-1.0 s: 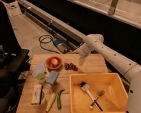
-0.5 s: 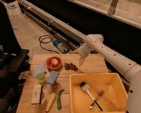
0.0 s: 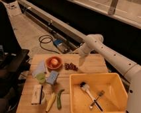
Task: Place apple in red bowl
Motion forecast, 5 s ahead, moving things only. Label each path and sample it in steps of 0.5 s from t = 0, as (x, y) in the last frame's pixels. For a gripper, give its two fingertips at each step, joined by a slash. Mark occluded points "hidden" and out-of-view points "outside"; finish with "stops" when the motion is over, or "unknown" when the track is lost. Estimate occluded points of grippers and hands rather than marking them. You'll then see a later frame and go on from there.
robot's right gripper: (79, 65)/(74, 53) (79, 65)/(74, 53) (79, 65)/(74, 53) (75, 64)/(69, 52) (65, 63)/(58, 52) (65, 62)/(58, 51) (61, 59)/(53, 48) (58, 62)/(51, 51) (57, 62)/(50, 51) (57, 65)/(51, 55) (57, 66)/(51, 57)

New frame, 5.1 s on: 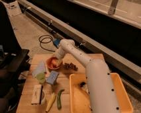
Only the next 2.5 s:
red apple: (55, 62) (55, 61) (54, 59) (55, 57) (55, 59) (55, 60)
robot's right gripper: (57, 66)/(52, 58) (55, 63)/(54, 60) (55, 59)/(54, 57) (55, 56)/(54, 54) (57, 62)/(53, 54) (58, 67)/(53, 55)

